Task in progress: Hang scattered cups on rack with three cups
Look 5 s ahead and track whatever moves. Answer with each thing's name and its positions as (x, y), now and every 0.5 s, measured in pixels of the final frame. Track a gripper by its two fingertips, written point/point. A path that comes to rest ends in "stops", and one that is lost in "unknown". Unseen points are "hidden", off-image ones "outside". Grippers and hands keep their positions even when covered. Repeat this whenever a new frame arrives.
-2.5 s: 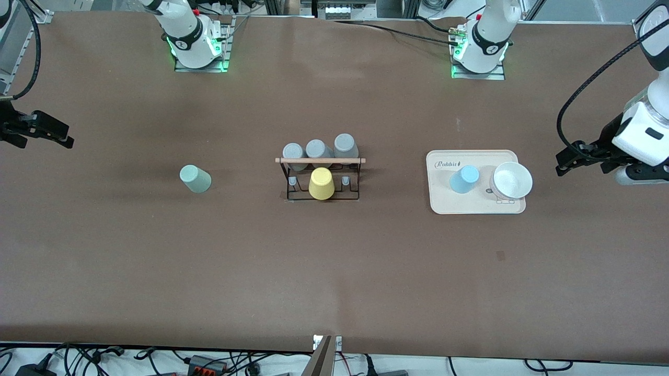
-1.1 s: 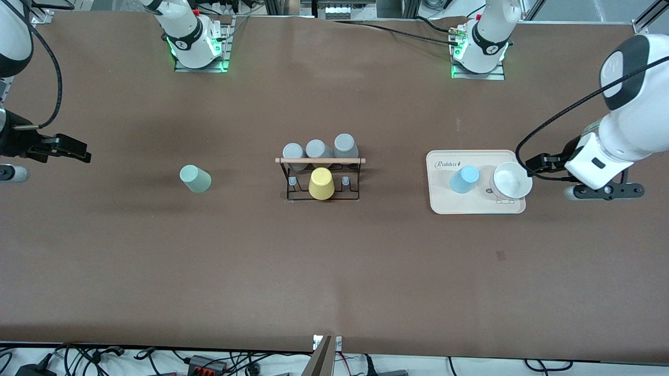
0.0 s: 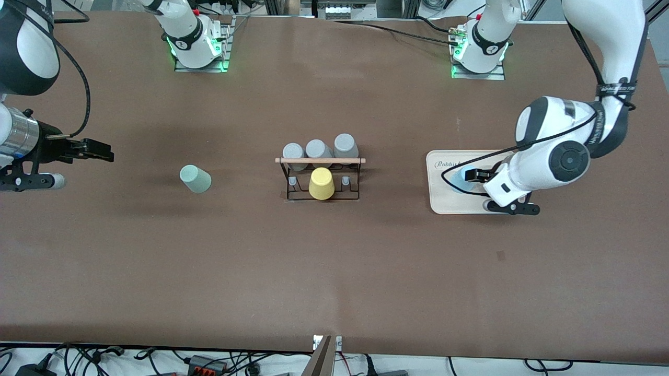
light blue cup: (464, 179) (464, 179) (464, 179) (464, 179) (464, 179) (451, 196) hidden hidden hidden hidden hidden
robot's left gripper: (470, 179)/(501, 182) (458, 176)/(486, 178) (457, 174)/(484, 176) (454, 176)/(479, 178) (455, 178)/(475, 179) (451, 190)/(474, 192) (386, 181)/(408, 189) (355, 170)/(376, 180) (341, 174)/(361, 184) (341, 167)/(361, 177) (341, 166)/(361, 176)
robot's right gripper: (74, 159)/(111, 158) (76, 157)/(114, 155) (81, 155)/(117, 154) (84, 154)/(120, 153) (94, 153)/(130, 151) (98, 149)/(133, 146) (118, 154)/(153, 149) (132, 164)/(165, 158) (150, 169)/(181, 163) (167, 177)/(196, 171) (173, 175)/(201, 170)

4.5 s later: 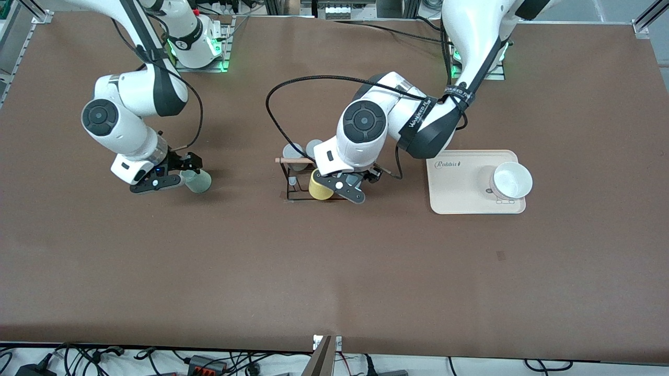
mint green cup: (195, 179) (195, 179) (195, 179) (195, 179) (195, 180) (194, 181) (187, 182) (196, 176) (256, 172) (281, 174) (290, 179)
robot's left gripper: (341, 167)/(361, 177) (341, 166)/(360, 176) (339, 167)/(358, 178) (334, 170)/(352, 180) (336, 169)/(363, 183) (381, 179)/(415, 191) (476, 207)/(514, 209) (528, 202)/(569, 201) (559, 188)/(600, 187) (560, 189)/(601, 188) (566, 195)/(606, 193)
robot's right gripper: (168, 178)/(197, 172) (173, 175)/(201, 170) (173, 173)/(201, 172) (176, 174)/(203, 172) (178, 175)/(205, 174) (180, 176)/(201, 175) (174, 177)/(194, 176) (181, 168)/(205, 168) (244, 161)/(268, 164) (268, 162)/(290, 166) (275, 168)/(297, 171)

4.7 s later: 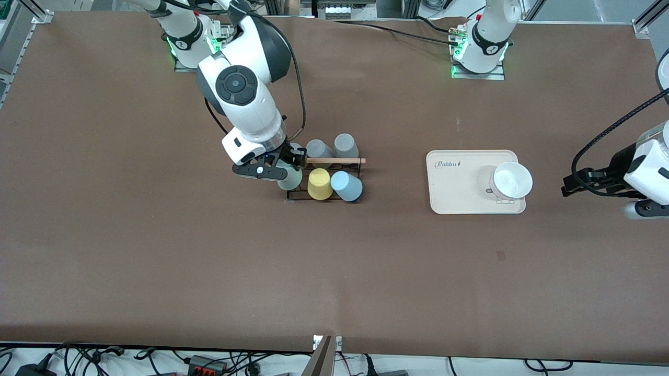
mint green cup: (289, 176) (292, 181) (294, 182) (294, 186) stops
robot's left gripper: (564, 192)/(605, 190) (566, 197)/(606, 195) (562, 200)/(602, 198) (561, 203)/(600, 201) (565, 205)/(603, 202) (564, 201)/(603, 199) (566, 194)/(606, 191) (572, 176)/(612, 173) (566, 171)/(606, 169) (564, 172)/(604, 170) (560, 172)/(600, 170)
robot's right gripper: (274, 165)/(296, 168) (278, 170)/(299, 173) (280, 171)/(301, 174) (282, 173)/(302, 176) (280, 172)/(305, 175) (272, 172)/(303, 175) (220, 165)/(254, 170) (88, 157)/(128, 160) (55, 145)/(95, 149) (53, 143)/(94, 145) (37, 136)/(80, 138)

